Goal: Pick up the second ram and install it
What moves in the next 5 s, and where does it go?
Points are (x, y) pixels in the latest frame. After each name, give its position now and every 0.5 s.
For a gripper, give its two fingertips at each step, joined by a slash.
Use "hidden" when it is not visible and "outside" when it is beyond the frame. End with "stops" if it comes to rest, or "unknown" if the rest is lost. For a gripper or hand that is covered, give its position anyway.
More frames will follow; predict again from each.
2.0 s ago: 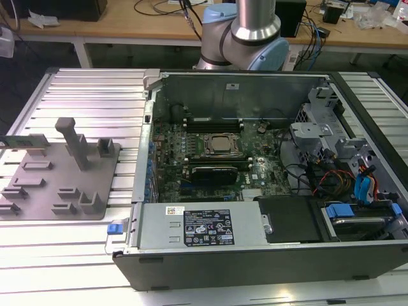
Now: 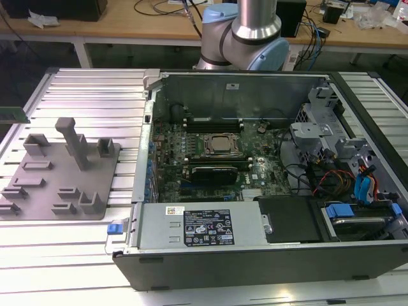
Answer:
green RAM stick: (1, 115) (1, 108) (1, 108) (2, 108) (3, 107) (14, 107) (28, 107) (44, 107) (58, 107) (79, 107) (115, 107)
gripper: outside outside outside outside outside (10, 116)/(10, 116) (24, 116)/(24, 116) (39, 116)/(39, 116) (55, 116)/(55, 116) (73, 116)/(73, 116) (102, 116)/(102, 116)

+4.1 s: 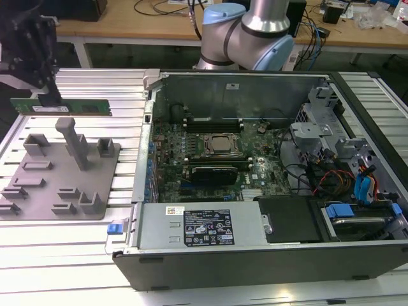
green RAM stick: (61, 107) (86, 107) (122, 107) (145, 107) (166, 107) (186, 107) (208, 108) (220, 110) (226, 113) stops
gripper: (58, 116)/(58, 116) (81, 116)/(81, 116) (109, 116)/(109, 116) (132, 116)/(132, 116) (157, 116)/(157, 116) (179, 115)/(179, 115) (195, 115)/(195, 115) (212, 116)/(212, 116) (219, 121)/(219, 121) stops

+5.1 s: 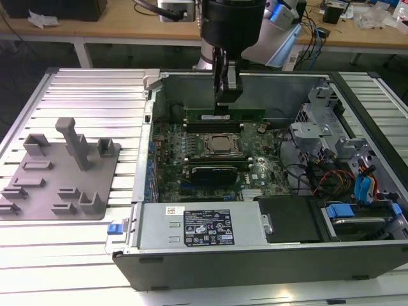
green RAM stick: (226, 115) (225, 119) (224, 123) (224, 127) (223, 129) (222, 131) (221, 133) (221, 133) (221, 134) (221, 135) (221, 138)
gripper: (218, 123)/(218, 123) (217, 125)/(217, 125) (216, 129)/(216, 129) (216, 134)/(216, 134) (215, 136)/(215, 136) (214, 137)/(214, 137) (214, 140)/(214, 140) (214, 140)/(214, 140) (214, 141)/(214, 141) (214, 141)/(214, 141) (214, 145)/(214, 145)

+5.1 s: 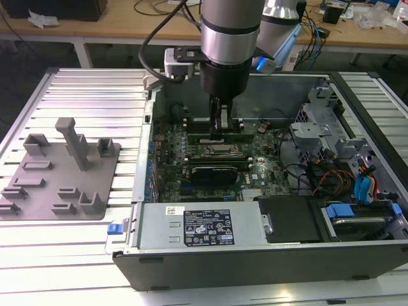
green RAM stick: (221, 139) (220, 144) (219, 148) (220, 149) (221, 151) stops
gripper: (213, 146)/(213, 146) (213, 151)/(213, 151) (212, 154)/(212, 154) (213, 156)/(213, 156) stops

